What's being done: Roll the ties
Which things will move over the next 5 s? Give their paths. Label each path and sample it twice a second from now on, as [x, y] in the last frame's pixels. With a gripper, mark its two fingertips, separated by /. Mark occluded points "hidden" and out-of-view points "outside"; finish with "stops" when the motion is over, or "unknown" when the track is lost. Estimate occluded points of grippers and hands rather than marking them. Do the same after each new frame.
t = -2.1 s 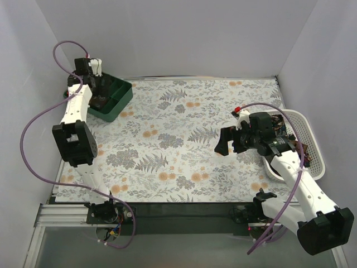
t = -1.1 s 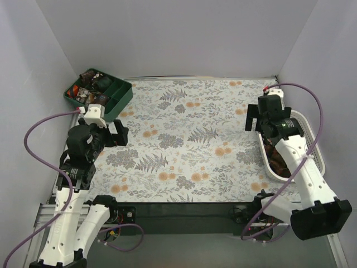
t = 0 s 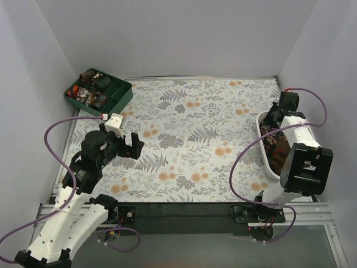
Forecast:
black floral tie: [274, 137] [252, 122] [191, 128] [145, 150] [143, 151] [142, 151] [143, 150] [141, 125] [146, 126] [157, 150] [160, 150]
robot's left gripper: [124, 136]/[144, 142] [126, 136]/[146, 143] [123, 135]/[144, 141] [118, 137]/[140, 140] [115, 143]/[137, 144] [104, 138]/[123, 140] [109, 136]/[114, 138] [97, 108]/[99, 108] [111, 152]/[113, 150] [106, 152]/[117, 137] [99, 139]/[119, 132]
robot's right gripper: [266, 122]/[267, 122] [249, 97]/[251, 97] [160, 114]/[162, 112] [176, 144]/[185, 137] [179, 140]/[186, 135] [183, 149]/[189, 145] [186, 154]/[188, 152] [206, 125]/[207, 124] [222, 141]/[225, 141] [223, 144]/[237, 144] [224, 141]/[228, 142]

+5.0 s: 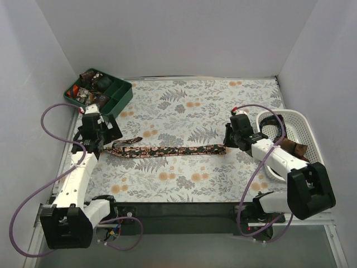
black floral tie: [160, 150] [160, 150] [160, 150] [156, 152] [149, 155] stops
robot's left gripper: [99, 139]/[119, 132] [116, 130]/[135, 134] [113, 133]/[127, 141] [103, 140]/[116, 144] [71, 159]/[84, 150] [79, 151]/[94, 139] [92, 155]/[100, 150] [90, 164]/[94, 160] [85, 171]/[90, 163] [118, 138]/[131, 134] [161, 143]/[172, 147]
robot's right gripper: [224, 141]/[228, 142] [221, 149]/[223, 149] [222, 149]/[224, 149] [222, 149]/[224, 149] [222, 149]/[224, 149] [224, 146]/[228, 146] [223, 149]/[226, 150] [221, 152]/[224, 153] [222, 151]/[225, 151] [224, 150]/[231, 151] [222, 153]/[226, 154]

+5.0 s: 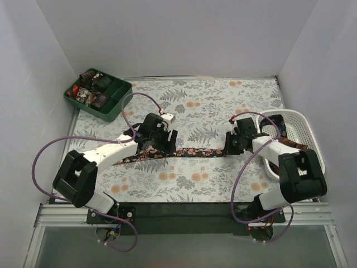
robot's left gripper: [163, 144]/[175, 149] [181, 141]/[190, 150] [187, 141]/[192, 157] [193, 146]/[194, 152] [194, 148]/[195, 154] [191, 141]/[196, 149] [205, 146]/[206, 147] [203, 147]/[204, 148] [202, 145]/[203, 146] [201, 142]/[202, 143] [198, 142]/[199, 143]
robot's right gripper: [222, 153]/[225, 153] [223, 149]/[224, 149] [221, 149]/[227, 149] [221, 150]/[227, 150] [223, 145]/[228, 145] [222, 144]/[227, 144] [220, 142]/[225, 142] [220, 142]/[225, 142] [219, 140]/[224, 140] [218, 140]/[222, 140] [218, 139]/[221, 139]

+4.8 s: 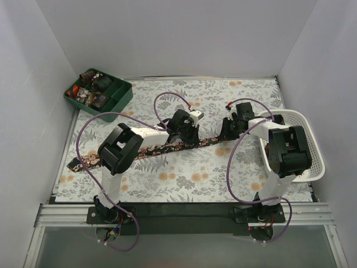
black floral tie: [144, 152] [144, 152] [144, 152] [141, 153] [139, 153] stops
robot's left gripper: [199, 142]/[200, 142] [200, 137]/[202, 138] [201, 141]/[202, 142] [200, 142]/[201, 143] [200, 142]/[201, 142] [199, 142]/[201, 142] [197, 140]/[198, 141] [187, 134]/[189, 135] [187, 139]/[188, 139] stops
robot's right gripper: [218, 139]/[221, 139] [218, 139]/[220, 139] [218, 139]/[220, 139] [220, 139]/[221, 139] [206, 133]/[207, 133] [199, 137]/[200, 137] [198, 140]/[199, 140] [198, 141]/[198, 141] [196, 139]/[197, 139] [192, 139]/[193, 139] [187, 141]/[193, 142]

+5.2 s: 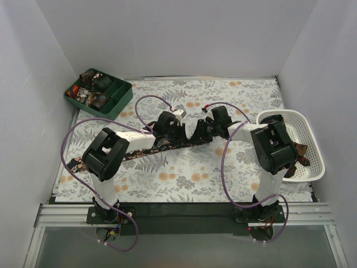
black floral tie: [137, 153] [137, 153] [137, 153] [136, 154] [137, 153] [138, 153] [141, 152] [148, 151] stops
robot's left gripper: [187, 142]/[189, 142] [189, 140]/[192, 141] [190, 141]/[192, 142] [190, 141]/[192, 142] [190, 141]/[192, 141] [190, 141]/[192, 141] [182, 140]/[186, 141] [179, 143]/[183, 145] [176, 152]/[180, 152] [167, 149]/[171, 149] [161, 147]/[164, 147]
robot's right gripper: [188, 141]/[192, 142] [190, 141]/[192, 141] [191, 140]/[192, 141] [198, 131]/[206, 132] [199, 139]/[205, 140] [199, 140]/[200, 140] [207, 136]/[208, 136] [219, 131]/[220, 131] [215, 127]/[216, 127] [206, 132]/[207, 132] [212, 129]/[212, 128]

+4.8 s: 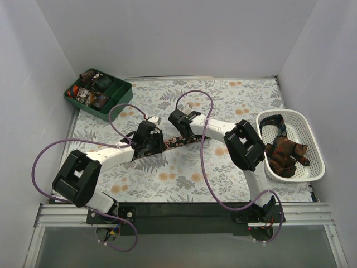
robot's left gripper: [162, 148]/[166, 148] [161, 148]/[164, 148] [161, 147]/[164, 147] [161, 146]/[166, 146] [163, 137]/[172, 139] [178, 124]/[191, 138] [195, 126]/[203, 142] [201, 128]/[206, 140] [202, 134]/[204, 137] [195, 131]/[203, 143] [193, 134]/[198, 138]
robot's right gripper: [211, 130]/[212, 129] [210, 134]/[210, 133] [204, 138]/[206, 136] [196, 140]/[200, 136] [193, 134]/[199, 130] [207, 118]/[225, 115] [220, 134]/[239, 136] [223, 137]/[241, 141] [221, 137]/[238, 141] [210, 135]/[222, 139] [203, 136]/[211, 140]

